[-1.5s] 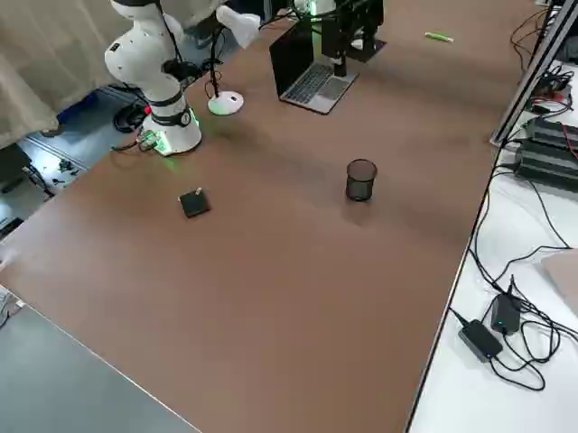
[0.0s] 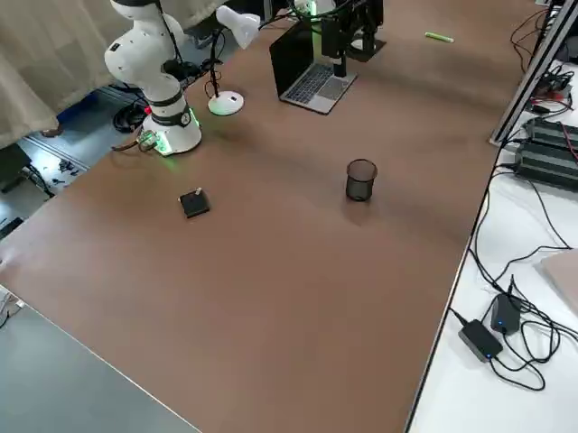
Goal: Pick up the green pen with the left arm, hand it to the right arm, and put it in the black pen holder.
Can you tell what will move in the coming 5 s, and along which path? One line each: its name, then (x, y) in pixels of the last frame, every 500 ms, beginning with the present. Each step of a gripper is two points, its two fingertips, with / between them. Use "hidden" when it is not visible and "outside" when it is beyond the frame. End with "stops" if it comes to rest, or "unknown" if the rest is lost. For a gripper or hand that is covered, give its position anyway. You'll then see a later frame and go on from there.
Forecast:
green pen: (439, 37) (439, 37) (439, 37) (442, 36) (448, 34) (453, 32) (476, 11) (476, 7) (471, 6) (444, 10) (417, 14)
left gripper: (340, 76)/(342, 63) (340, 76)/(342, 63) (340, 76)/(342, 63) (340, 76)/(342, 63) (340, 76)/(342, 63) (340, 76)/(342, 63) (340, 77)/(342, 64) (340, 76)/(343, 63) (340, 75)/(343, 62) (360, 51)/(360, 40) (380, 26)/(377, 18)
right gripper: outside outside (431, 38)/(434, 33) (433, 37)/(436, 33) (437, 36)/(439, 32) (441, 34)/(443, 31) (463, 15)/(464, 12) (463, 11)/(467, 6) (459, 9)/(464, 5) (434, 15)/(441, 13) (410, 21)/(417, 21)

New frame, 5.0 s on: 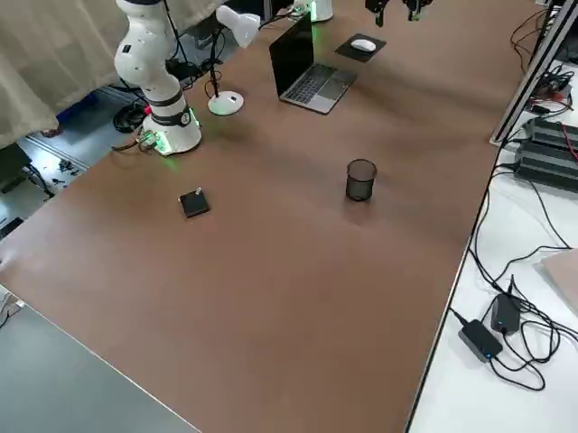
green pen: (417, 14) (413, 11) (408, 9) (408, 9) (414, 13) (416, 13) (414, 10) (412, 6) (415, 13) (418, 19) (408, 63)
left gripper: (380, 26)/(377, 18) (400, 20)/(386, 12) (420, 14)/(396, 7) (430, 10)/(404, 5) (425, 12)/(411, 7) (422, 12)/(414, 9) (421, 12)/(414, 8) (421, 11)/(414, 7) (424, 16)/(416, 12) (426, 21)/(419, 17) (418, 64)/(414, 59)

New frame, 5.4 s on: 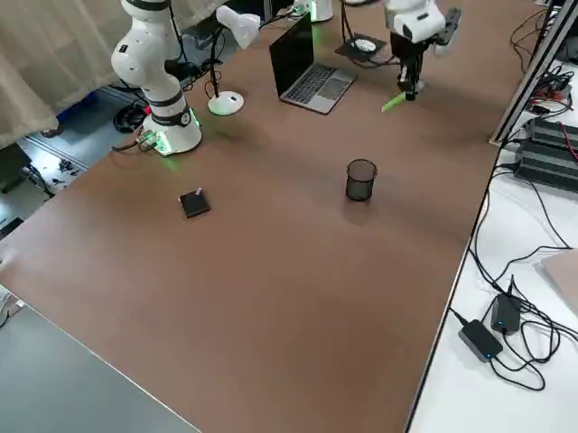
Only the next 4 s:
green pen: (400, 98) (390, 123) (380, 148) (372, 161) (369, 165) (368, 170) (367, 174) stops
left gripper: (411, 99)/(410, 92) (400, 124)/(398, 117) (388, 149)/(387, 142) (380, 162)/(378, 155) (377, 151)/(376, 142) (378, 128)/(377, 118) (379, 106)/(378, 93) (367, 74)/(367, 61) (354, 51)/(355, 39)

